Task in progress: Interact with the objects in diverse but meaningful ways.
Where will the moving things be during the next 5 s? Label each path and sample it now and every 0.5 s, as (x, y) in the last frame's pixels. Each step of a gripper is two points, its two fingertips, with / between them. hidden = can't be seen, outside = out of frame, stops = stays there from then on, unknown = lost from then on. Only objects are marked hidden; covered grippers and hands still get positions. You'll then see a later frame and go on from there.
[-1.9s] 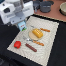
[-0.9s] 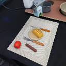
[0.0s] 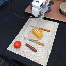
light blue milk carton: (41, 15) (41, 17) (41, 18) (40, 20) (40, 21) (40, 21) (40, 21) (40, 21) (40, 21) (40, 21) hidden
gripper: (40, 16)/(43, 12) (41, 17)/(44, 14) (41, 18)/(44, 15) (39, 21)/(42, 18) (39, 21)/(43, 18) (39, 23)/(45, 18) (42, 20)/(49, 15) (44, 11)/(51, 7) (41, 15)/(49, 10) (37, 23)/(44, 18) (35, 27)/(43, 23)

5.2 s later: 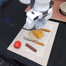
yellow bread loaf: (38, 33) (38, 33) (38, 33) (38, 34) (37, 34) (40, 32) (40, 27) (37, 20) (34, 14) (31, 13) (28, 15)
gripper: (35, 28)/(43, 24) (34, 31)/(42, 27) (33, 34)/(40, 30) (32, 34)/(40, 31) (34, 34)/(39, 32) (37, 34)/(41, 31) (39, 26)/(44, 24) (34, 17)/(40, 15) (31, 13)/(36, 11) (28, 13)/(33, 11) (25, 15)/(30, 13)

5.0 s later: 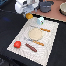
yellow bread loaf: (28, 15) (24, 17) (24, 17) (25, 18) (25, 19) (25, 19) (25, 19) (25, 19) (25, 19) hidden (25, 19)
gripper: (25, 15)/(30, 13) (22, 17)/(26, 15) (22, 17)/(25, 15) (23, 17)/(26, 15) (22, 18)/(27, 14) (22, 16)/(29, 12) (22, 15)/(30, 11) (23, 17)/(32, 13) (23, 22)/(33, 18) (21, 30)/(31, 26) (14, 36)/(25, 34)

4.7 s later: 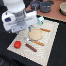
red tomato: (18, 45) (18, 45) (18, 45) (18, 45) (17, 45) (16, 45) (16, 44) (16, 44) (22, 38) (31, 26) (38, 15)
gripper: (18, 33)/(29, 30) (12, 37)/(23, 35) (12, 39)/(22, 38) (10, 42)/(20, 43) (10, 43)/(20, 43) (11, 43)/(21, 44) (12, 44)/(19, 44) (13, 44)/(19, 45) (20, 38)/(26, 38) (27, 27)/(34, 26) (35, 15)/(41, 13)

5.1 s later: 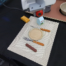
red tomato: (39, 13) (45, 5) (47, 1) (48, 0) (47, 2) (47, 3) (47, 2) (46, 5) (47, 7) (47, 6) (46, 6)
gripper: (36, 13)/(43, 11) (42, 6)/(47, 4) (44, 1)/outside outside (45, 3)/(49, 1) (45, 5)/(48, 2) (46, 1)/outside (45, 0)/outside outside outside outside

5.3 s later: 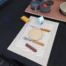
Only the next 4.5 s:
red tomato: (45, 7) (43, 7) (43, 7) hidden hidden hidden (43, 7) stops
gripper: outside outside (36, 10)/(45, 5) (32, 22)/(41, 16) (30, 36)/(38, 27) (28, 45)/(36, 36) (29, 49)/(35, 40) (29, 49)/(35, 41) (28, 49)/(35, 42) (28, 50)/(34, 42)

